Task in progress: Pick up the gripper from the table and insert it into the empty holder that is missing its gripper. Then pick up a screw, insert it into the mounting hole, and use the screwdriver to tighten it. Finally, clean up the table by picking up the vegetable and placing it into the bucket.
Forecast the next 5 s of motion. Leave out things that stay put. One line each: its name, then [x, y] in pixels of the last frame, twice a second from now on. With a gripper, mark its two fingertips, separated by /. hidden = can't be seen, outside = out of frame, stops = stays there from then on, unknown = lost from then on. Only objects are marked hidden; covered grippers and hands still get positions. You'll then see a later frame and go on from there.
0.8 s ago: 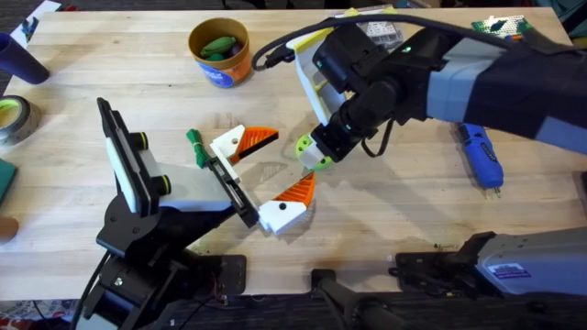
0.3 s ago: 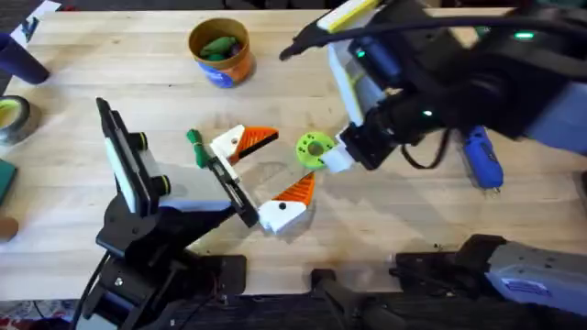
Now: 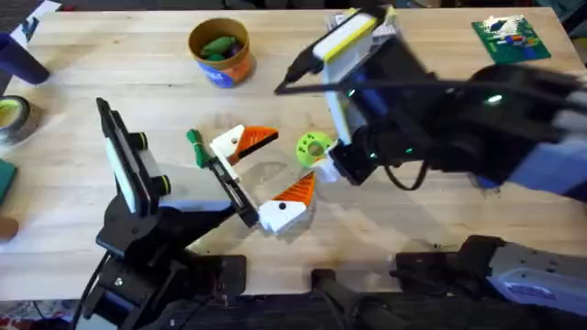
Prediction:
robot's right gripper: [321, 163]/[338, 148] [313, 173]/[327, 159] [317, 167]/[321, 163] [319, 165]/[319, 165] [313, 132]/[313, 132] [267, 87]/[267, 87] [232, 130]/[232, 130] [234, 138]/[234, 138] [237, 132]/[237, 132] [233, 138]/[233, 138] [234, 142]/[234, 142]

